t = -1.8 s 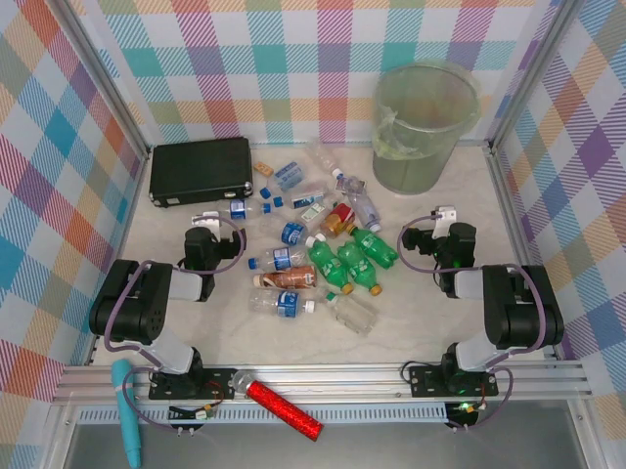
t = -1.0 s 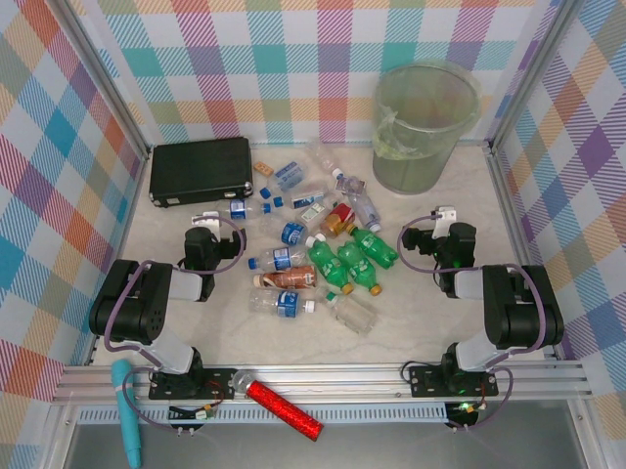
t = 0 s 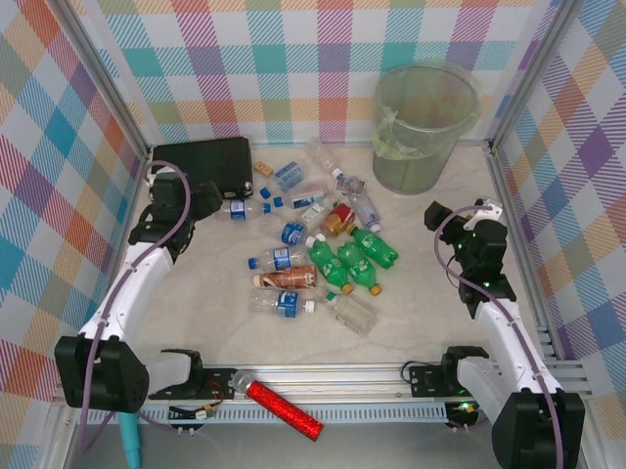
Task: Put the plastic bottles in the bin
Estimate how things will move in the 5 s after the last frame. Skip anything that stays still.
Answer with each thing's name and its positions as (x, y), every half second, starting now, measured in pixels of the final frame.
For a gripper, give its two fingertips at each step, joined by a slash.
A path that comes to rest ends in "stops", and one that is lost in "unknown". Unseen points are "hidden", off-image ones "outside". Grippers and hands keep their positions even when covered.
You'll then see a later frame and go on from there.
clear bottle with white cap: (363, 205) (363, 205) (363, 205) (363, 205) (362, 204) (362, 204) (363, 204) (364, 204) (370, 172) (378, 132) (402, 91)
robot's left gripper: (170, 206)/(204, 188) (219, 228)/(253, 216) (244, 239)/(279, 234) (251, 237)/(286, 234) (249, 237)/(284, 234) (249, 236)/(284, 234) (248, 236)/(283, 233) (247, 237)/(282, 235) (246, 236)/(282, 234) (240, 226)/(276, 222) (234, 223)/(271, 219)
robot's right gripper: (436, 201)/(465, 214) (388, 212)/(418, 217) (362, 222)/(389, 219) (348, 208)/(370, 203) (350, 203)/(369, 198) (351, 201)/(371, 195) (350, 206)/(368, 199) (354, 207)/(368, 201) (351, 185)/(366, 177) (353, 139)/(372, 131) (390, 81)/(412, 77)

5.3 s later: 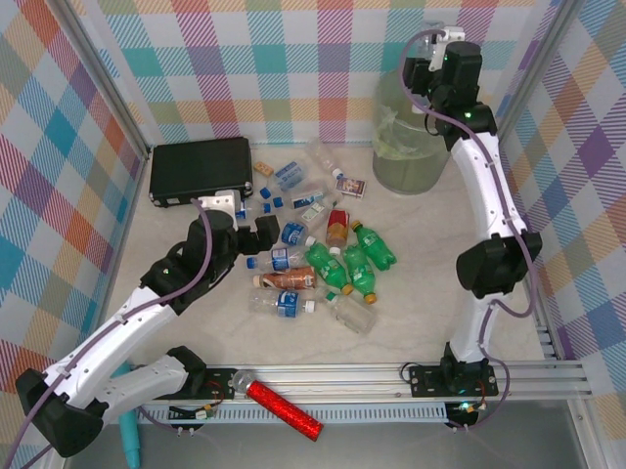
robot's left gripper: (232, 218)/(269, 214) (229, 208)/(268, 203) (229, 209)/(268, 204) (231, 209)/(270, 205) (233, 227)/(269, 223) (227, 241)/(262, 238) (221, 246)/(257, 240) stops
robot's right gripper: (412, 57)/(433, 58) (415, 65)/(434, 67) (400, 89)/(426, 92) (400, 82)/(435, 87) (365, 163)/(399, 161) (364, 213)/(398, 209) (362, 233)/(395, 228) (360, 241)/(386, 236) (362, 246)/(386, 241) (366, 245)/(389, 240) (367, 247)/(390, 242)

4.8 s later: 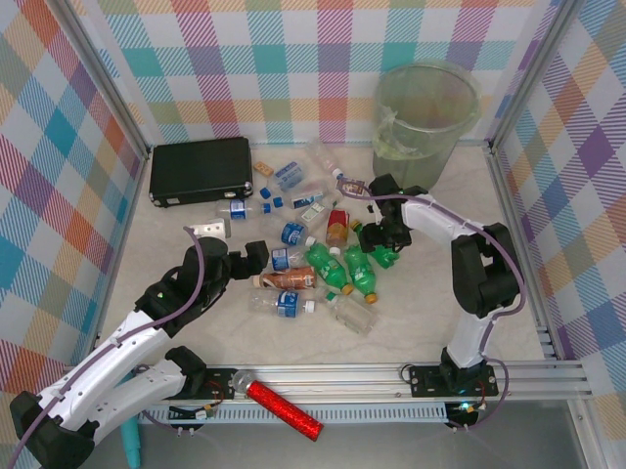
green bottle with yellow cap: (376, 245) (376, 245) (378, 241) (379, 239) (383, 212) (391, 135) (396, 146) (402, 157) (407, 168) stops
robot's left gripper: (222, 245)/(258, 240) (227, 245)/(262, 240) (230, 244)/(265, 239) (230, 244)/(265, 239) (223, 241)/(258, 235) (222, 238)/(257, 232) (221, 235)/(256, 229) (222, 235)/(258, 229) (238, 240)/(272, 236) (247, 257)/(278, 256) (247, 257)/(278, 256)
robot's right gripper: (367, 246)/(390, 242) (367, 246)/(390, 241) (366, 242)/(390, 238) (367, 242)/(386, 238) (369, 213)/(388, 209) (378, 135)/(400, 131) (409, 78)/(431, 79) (420, 85)/(451, 88) (394, 112)/(434, 113) (363, 224)/(398, 217) (354, 258)/(386, 252)

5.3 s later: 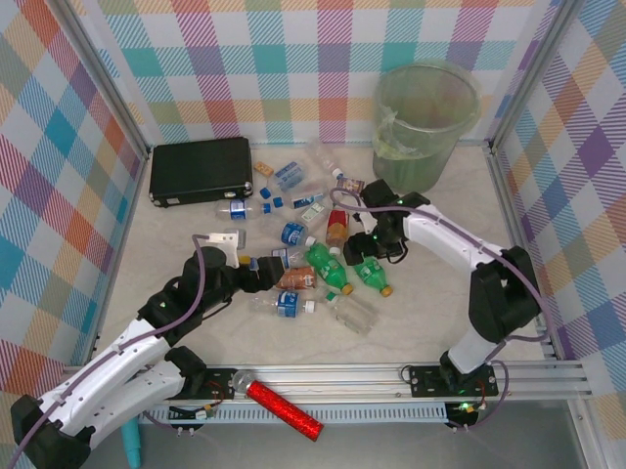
green bottle with yellow cap: (368, 269) (368, 268) (369, 266) (375, 243) (407, 156) (435, 94) (425, 119) (416, 166) stops
robot's left gripper: (249, 255)/(279, 255) (249, 255)/(280, 255) (248, 254)/(279, 254) (244, 248)/(276, 248) (247, 226)/(279, 225) (231, 226)/(264, 223) (226, 230)/(260, 227) (238, 245)/(271, 243) (232, 253)/(264, 252) (235, 273)/(264, 270) (235, 280)/(264, 275)
robot's right gripper: (350, 258)/(375, 253) (349, 264)/(374, 257) (352, 266)/(372, 259) (358, 238)/(376, 232) (403, 135)/(424, 135) (429, 66)/(448, 69) (422, 71)/(455, 76) (392, 119)/(432, 121) (348, 240)/(383, 229) (330, 301)/(361, 283) (330, 321)/(359, 302)

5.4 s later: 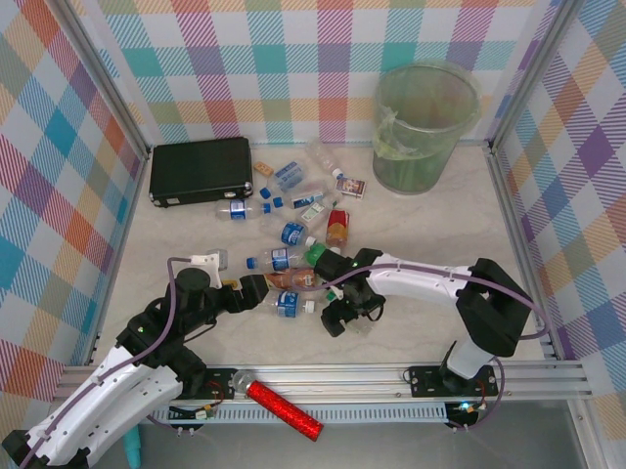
clear bottle with green cap: (351, 313) (352, 300) (352, 288) (363, 249) (403, 156) (445, 74) hidden hidden hidden hidden hidden
robot's left gripper: (235, 280)/(264, 275) (235, 280)/(264, 276) (236, 281)/(265, 276) (241, 273)/(271, 268) (247, 253)/(278, 250) (254, 237)/(288, 236) (249, 238)/(284, 237) (248, 238)/(283, 237) (242, 249)/(277, 241) (230, 289)/(260, 270) (241, 311)/(261, 284)
robot's right gripper: (334, 328)/(361, 308) (341, 327)/(361, 311) (346, 315)/(362, 301) (352, 272)/(370, 261) (385, 168)/(408, 165) (422, 78)/(443, 82) (421, 86)/(449, 94) (419, 101)/(454, 111) (404, 159)/(440, 165) (361, 220)/(393, 216) (344, 236)/(374, 229)

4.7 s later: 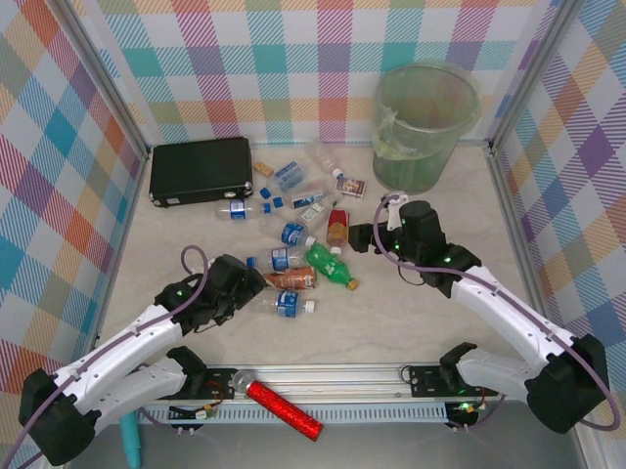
blue-label water bottle with white cap: (281, 303) (281, 303) (283, 303) (286, 303) (286, 301) (286, 306) (292, 308) (291, 306) (279, 279) (277, 244) (287, 233)
robot's left gripper: (231, 300)/(256, 277) (247, 312)/(264, 284) (257, 313)/(272, 286) (258, 312)/(272, 285) (254, 304)/(267, 275) (252, 308)/(264, 276) (266, 316)/(277, 286) (268, 313)/(276, 292) (247, 278)/(256, 258) (250, 224)/(268, 211) (254, 211)/(274, 203)
robot's right gripper: (351, 227)/(383, 221) (344, 237)/(374, 230) (345, 237)/(376, 230) (345, 238)/(376, 230) (346, 238)/(376, 231) (346, 238)/(377, 230) (346, 237)/(377, 229) (346, 237)/(377, 230) (336, 243)/(364, 233) (310, 264)/(324, 246) (294, 269)/(305, 253)

